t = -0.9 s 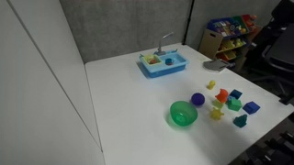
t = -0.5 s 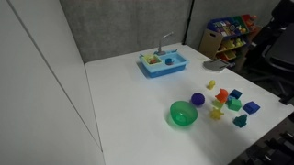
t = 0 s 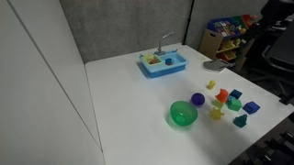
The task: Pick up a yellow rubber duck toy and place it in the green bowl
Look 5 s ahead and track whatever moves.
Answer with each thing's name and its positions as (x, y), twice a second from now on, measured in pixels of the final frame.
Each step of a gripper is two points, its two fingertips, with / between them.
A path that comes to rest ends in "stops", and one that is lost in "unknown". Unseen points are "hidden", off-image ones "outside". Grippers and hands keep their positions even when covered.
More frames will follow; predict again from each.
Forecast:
yellow rubber duck: (211, 85) (211, 85) (211, 85) (211, 85) (211, 85) (211, 85) (211, 85) (211, 85) (211, 85) (211, 85) (208, 78)
gripper: (254, 40)/(241, 47) (240, 43)/(227, 47) (231, 52)/(219, 54) (230, 60)/(218, 62) (226, 67)/(215, 69) (224, 69)/(213, 70) (225, 77)/(214, 78) (219, 80)/(209, 82) (217, 82)/(208, 84) (214, 84)/(209, 85) (210, 78)/(206, 79)

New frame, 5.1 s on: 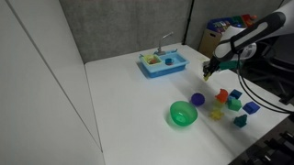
yellow rubber duck: (207, 76) (206, 72) (208, 73) (207, 75) (195, 86) (191, 98) (187, 111) (187, 118) (186, 120) stops
gripper: (209, 76)/(205, 77) (209, 70)/(204, 72) (212, 71)/(207, 72) (211, 73)/(206, 75) (199, 83)/(195, 86) (196, 95)/(192, 99) (193, 107)/(190, 111) (188, 97)/(183, 106) (190, 77)/(182, 85) (208, 58)/(196, 64) (240, 42)/(225, 47)

